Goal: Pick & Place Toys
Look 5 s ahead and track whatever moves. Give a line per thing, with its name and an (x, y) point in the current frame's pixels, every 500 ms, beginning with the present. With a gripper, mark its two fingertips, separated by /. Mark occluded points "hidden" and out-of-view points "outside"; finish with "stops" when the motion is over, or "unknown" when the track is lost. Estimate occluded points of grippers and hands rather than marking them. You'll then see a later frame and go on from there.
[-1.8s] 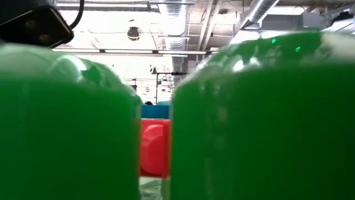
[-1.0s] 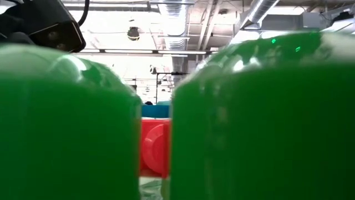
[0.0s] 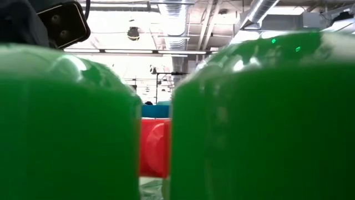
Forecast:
long green toy brick: hidden hidden hidden hidden hidden hidden hidden hidden (152, 61) (123, 37) (122, 57)
large red toy brick: (156, 148) (154, 148) (151, 147) (151, 147) (151, 147) (151, 147) (151, 147) (148, 148) (136, 150) stops
green toy brick with rounded studs: (177, 122) (177, 122) (177, 122) (177, 122) (177, 122) (177, 122) (177, 122) (175, 121) (165, 118) stops
robot's left gripper: (117, 129)/(105, 112) (130, 134)/(131, 132) (126, 145)/(113, 148) (143, 139)/(133, 144) (152, 131)/(142, 127) (155, 128)/(144, 122) (172, 148)/(171, 156) (166, 153)/(163, 160) (151, 54)/(150, 52) (104, 43)/(111, 45) (108, 64)/(115, 65)

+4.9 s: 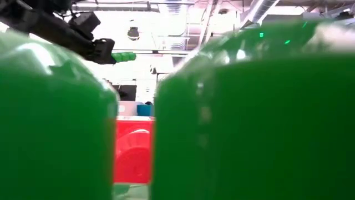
orange toy brick: hidden hidden hidden hidden hidden hidden hidden hidden (192, 48) (159, 56) (131, 61)
robot's left gripper: (107, 61)/(114, 62) (110, 76)/(121, 78) (132, 81)/(132, 65) (117, 63)/(93, 39) (139, 119)/(129, 116) (170, 133)/(171, 136) (190, 137)/(200, 139) (192, 135)/(197, 136) (199, 68)/(204, 65) (160, 58)/(164, 57) (120, 68)/(125, 68)

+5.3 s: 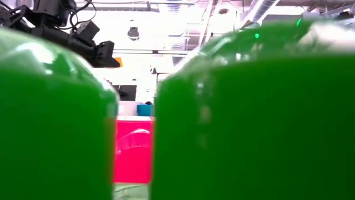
orange toy brick: (115, 63) (115, 72) (121, 109) hidden hidden hidden hidden hidden hidden hidden hidden
robot's left gripper: (113, 66)/(118, 66) (112, 75)/(117, 75) (112, 78)/(121, 77) (133, 74)/(135, 64) (108, 38)/(82, 13) (91, 58)/(56, 33) (87, 59)/(26, 20) (95, 62)/(22, 18) (113, 101)/(31, 58) (111, 145)/(55, 146) (111, 149)/(65, 153)

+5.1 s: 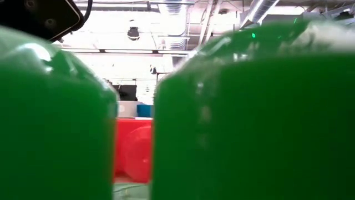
large red toy brick: (139, 149) (136, 145) (140, 138) (152, 129) hidden hidden hidden hidden hidden hidden hidden
robot's left gripper: (115, 146)/(76, 149) (132, 138)/(114, 138) (137, 137)/(126, 137) (133, 139)/(130, 139) (135, 152)/(131, 156) (134, 154)/(126, 171) (127, 143)/(116, 149) (126, 128)/(128, 128) (148, 131)/(152, 130) (165, 128)/(170, 131) (171, 138)/(179, 141)

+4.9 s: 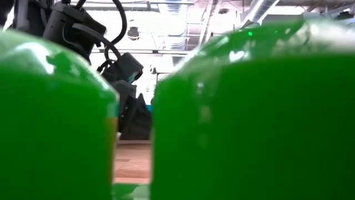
small red toy brick: hidden hidden hidden hidden (166, 69) (129, 75) (124, 98) hidden hidden hidden hidden
robot's left gripper: (168, 140)/(175, 144) (181, 136)/(191, 140) (182, 136)/(189, 139) (183, 133)/(188, 136) (169, 71)/(174, 72) (120, 74)/(127, 75) (121, 76)/(128, 75) (129, 79)/(136, 74) (125, 65)/(111, 46) (102, 32)/(74, 2) (144, 83)/(125, 75)

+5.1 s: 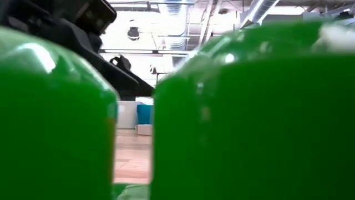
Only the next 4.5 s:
robot's left gripper: (156, 94)/(140, 89) (177, 124)/(166, 127) (191, 122)/(180, 124) (194, 122)/(185, 123) (189, 130)/(179, 131) (199, 133)/(193, 133) (215, 150)/(216, 156) (213, 159)/(213, 159) (207, 129)/(207, 129) (137, 62)/(137, 62)

